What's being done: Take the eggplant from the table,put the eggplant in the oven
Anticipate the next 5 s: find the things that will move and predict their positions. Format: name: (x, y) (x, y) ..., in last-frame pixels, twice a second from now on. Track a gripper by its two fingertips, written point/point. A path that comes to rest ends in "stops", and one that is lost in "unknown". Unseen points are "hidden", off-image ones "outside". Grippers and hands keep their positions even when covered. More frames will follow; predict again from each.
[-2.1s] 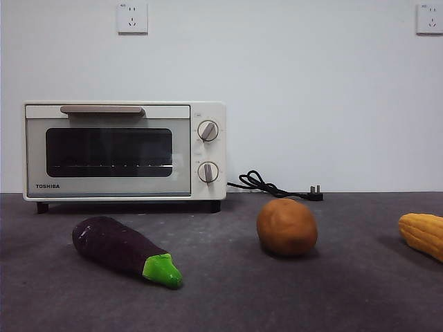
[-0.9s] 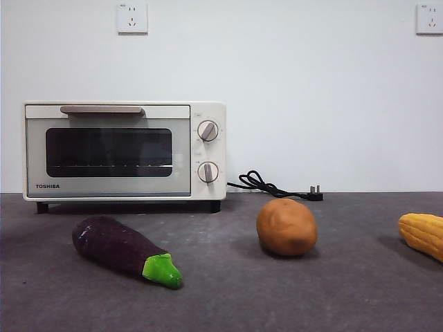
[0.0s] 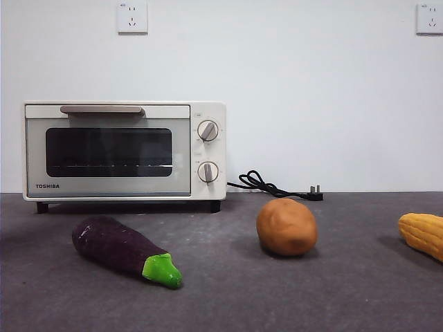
toaster oven door: (108, 150) (108, 150) (108, 150) (108, 150) (108, 150) (108, 150) (108, 150) (108, 150) (107, 150) (103, 151) (96, 164)
left gripper: outside outside outside outside (74, 56)/(77, 53) (81, 79)/(84, 76) (81, 96)/(84, 93) (83, 101)/(86, 98) (93, 107)/(95, 104) (114, 113)/(117, 110) (125, 149)/(129, 145)

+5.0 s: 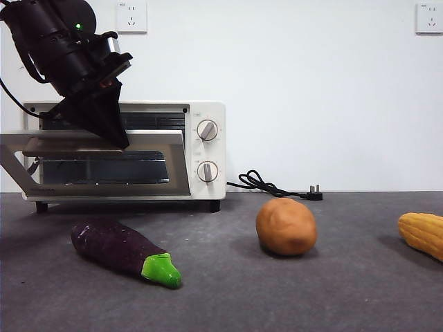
purple eggplant: (125, 250) (125, 250) (125, 250) (125, 250) (125, 250) (125, 250) (125, 250) (125, 250) (125, 250) (129, 249) (86, 174)
toaster oven door: (96, 163) (89, 204) stops
left gripper: (125, 149)/(129, 145) (131, 148)/(135, 144) (119, 68)/(124, 65) outside outside outside outside outside outside outside outside
right gripper: outside outside outside outside (173, 0)/(238, 25) (114, 65)/(195, 120) (92, 198)/(178, 211) (80, 226)/(172, 230) (90, 257)/(181, 253) (141, 276)/(182, 262) (101, 199)/(138, 195)

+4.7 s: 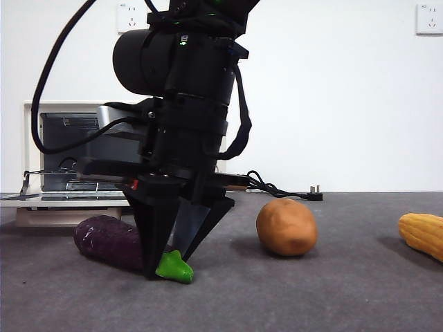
purple eggplant: (129, 248) (60, 130) (71, 124) (89, 128) (127, 141) (154, 140) (146, 156) (143, 159) stops
right gripper: (150, 279)/(181, 263) (71, 151)/(112, 153) (66, 137)/(96, 147) (69, 133)/(89, 150) (100, 147)/(113, 161) (130, 148)/(142, 159) (132, 147)/(149, 161) (127, 149)/(147, 164) (134, 120)/(158, 132) (140, 40)/(163, 48) outside

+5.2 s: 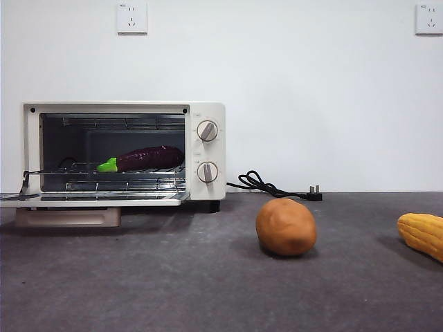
purple eggplant: (143, 159) (143, 159) (143, 159) (143, 159) (143, 159) (143, 159) (143, 159) (143, 159) (145, 155) (147, 152) (151, 154)
toaster oven door: (89, 205) (89, 205) (89, 205) (89, 205) (89, 205) (89, 205) (89, 205) (89, 205) (91, 191) (96, 164) (106, 152)
left gripper: outside outside outside outside outside outside outside outside outside (14, 158)/(17, 154) (30, 151)/(33, 148)

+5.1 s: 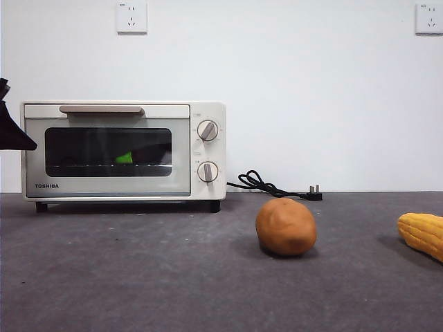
left gripper: (35, 149)/(37, 146) (29, 126)/(32, 123) (37, 58)/(41, 55) outside outside outside outside outside outside outside outside

